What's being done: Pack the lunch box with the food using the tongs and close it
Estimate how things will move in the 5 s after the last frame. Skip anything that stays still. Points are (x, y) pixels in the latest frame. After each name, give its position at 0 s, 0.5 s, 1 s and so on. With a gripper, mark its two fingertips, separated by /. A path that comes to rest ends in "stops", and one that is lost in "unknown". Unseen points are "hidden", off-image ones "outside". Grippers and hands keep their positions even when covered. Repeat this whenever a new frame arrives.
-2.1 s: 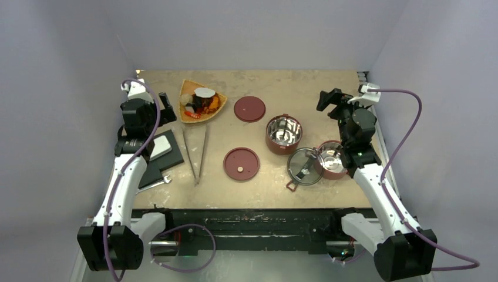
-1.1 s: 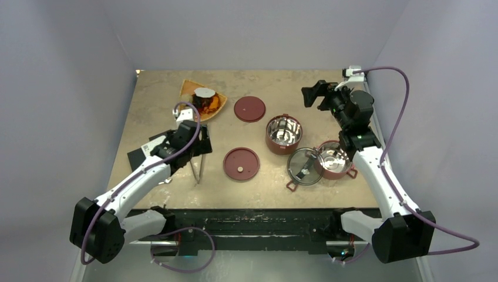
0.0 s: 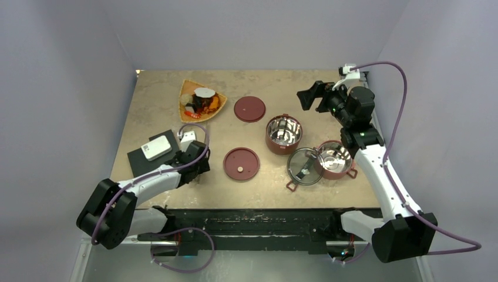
metal tongs: (196, 152) (195, 149) (194, 143) (190, 131) (187, 113) (187, 105) (187, 107) (188, 108) (188, 108) (186, 107) (182, 107)
robot's left gripper: (191, 166)/(204, 163) (192, 159)/(201, 156) (192, 153)/(200, 151) (187, 142)/(195, 141) (184, 111)/(192, 110) (182, 110)/(190, 109) (183, 115)/(190, 115) (185, 116)/(192, 116) (185, 117)/(192, 116) (182, 116)/(190, 115) (182, 115)/(188, 114)
robot's right gripper: (299, 92)/(320, 90) (301, 97)/(321, 95) (300, 102)/(321, 100) (300, 105)/(321, 103) (302, 105)/(322, 103) (304, 106)/(325, 104) (301, 109)/(322, 107) stops

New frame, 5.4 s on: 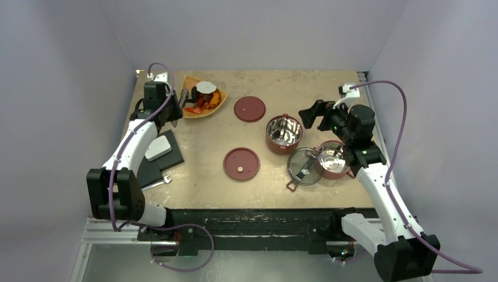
metal tongs: (179, 107) (181, 106) (186, 107) (189, 107) (191, 108) (192, 108) (189, 106) (186, 105) (188, 108) (234, 126) (249, 130)
dark elongated food piece: (194, 95) (194, 95) (194, 95) (194, 95) (194, 95) (194, 95) (193, 94) (192, 92) (198, 90) (257, 113) (274, 120)
robot's left gripper: (176, 113)/(181, 112) (176, 112)/(183, 110) (182, 115)/(190, 114) (184, 114)/(191, 114) (186, 112)/(193, 112) (186, 113)/(192, 114) (183, 110)/(188, 110) (181, 112)/(186, 112) (182, 115)/(187, 115) (218, 129)/(223, 131) (248, 140)/(251, 144)
robot's right gripper: (301, 111)/(321, 109) (301, 111)/(321, 110) (301, 111)/(321, 110) (300, 111)/(321, 110) (300, 111)/(321, 110) (300, 111)/(321, 110) (301, 111)/(322, 109) (303, 110)/(324, 109) (308, 110)/(330, 109) (310, 108)/(332, 108) (313, 107)/(335, 108)

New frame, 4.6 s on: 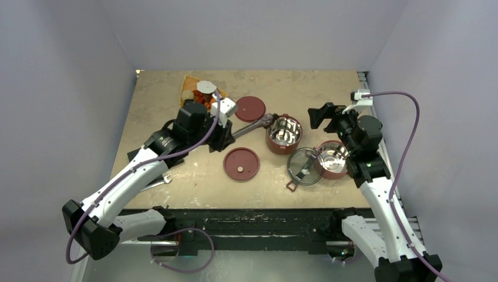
metal tongs: (245, 130) (250, 130) (255, 131) (257, 130) (249, 124) (206, 105) (193, 107) (193, 109) stops
dark elongated food piece: (272, 119) (275, 121) (279, 122) (280, 129) (279, 138) stops
robot's left gripper: (231, 135)/(234, 138) (247, 138)/(250, 142) (246, 136)/(249, 140) (244, 134)/(250, 140) (242, 128)/(248, 133) (192, 109)/(200, 111) (181, 113)/(189, 114) (183, 116)/(191, 117) stops

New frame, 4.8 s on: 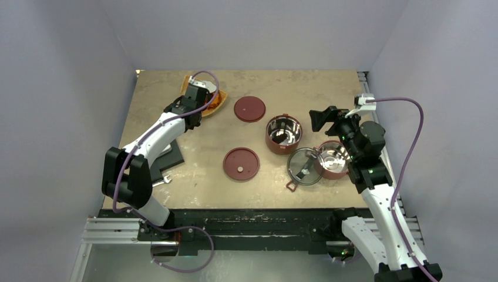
metal tongs: (192, 111) (192, 110) (196, 106) (220, 107) (237, 118) (254, 129) (265, 135) (263, 131) (221, 107) (189, 101) (182, 102)
black and white sushi roll: hidden hidden hidden (235, 90) (255, 106) (274, 122) (285, 134) (281, 142) stops
robot's left gripper: (183, 118)/(190, 120) (182, 116)/(189, 117) (185, 114)/(192, 115) (220, 116)/(225, 120) (246, 135)/(250, 139) (247, 140)/(251, 144) (248, 138)/(253, 144) (247, 134)/(253, 140) (211, 114)/(219, 117) (181, 106)/(189, 106) (175, 109)/(183, 109)

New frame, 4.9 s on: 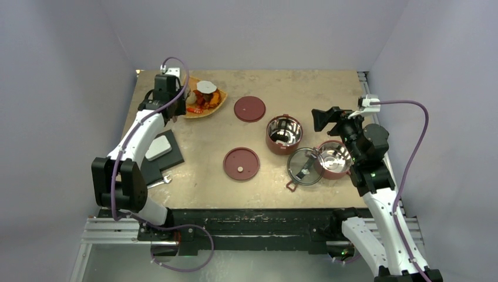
metal tongs: (182, 102) (184, 103) (184, 104) (182, 104) (199, 99) (247, 119) (262, 135) (258, 135) (248, 125) (238, 115) (210, 109)
round beige bun: (191, 97) (190, 97) (190, 97) (187, 93) (210, 83) (272, 110) (288, 131) (288, 138) stops
robot's left gripper: (173, 108)/(182, 108) (178, 110)/(186, 110) (179, 111)/(185, 111) (178, 111)/(183, 111) (183, 106)/(188, 107) (238, 123)/(241, 126) (250, 142)/(252, 145) (248, 141)/(253, 146) (248, 139)/(253, 144) (242, 125)/(247, 130) (192, 116)/(199, 117)

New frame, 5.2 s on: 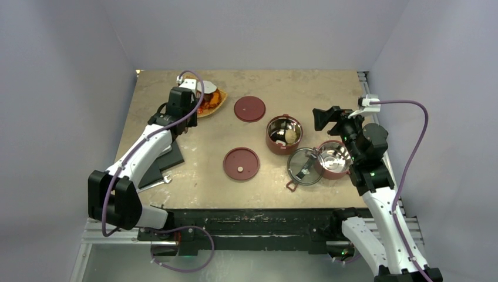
metal tongs: (194, 107) (194, 107) (193, 107) (194, 107) (192, 107) (189, 107) (187, 106) (185, 103) (216, 102) (245, 119) (258, 131)
red sausage-like food piece: (199, 96) (200, 96) (202, 95) (202, 95) (202, 95) (201, 94) (200, 92) (199, 87) (239, 90) (273, 120) (286, 142)
robot's left gripper: (186, 117)/(193, 117) (186, 115)/(193, 116) (189, 114)/(195, 114) (190, 113)/(196, 113) (190, 115)/(194, 115) (185, 112)/(190, 113) (181, 111)/(186, 111) (180, 109)/(184, 109) (208, 109)/(212, 110) (245, 130)/(247, 133) (243, 132)/(245, 135)

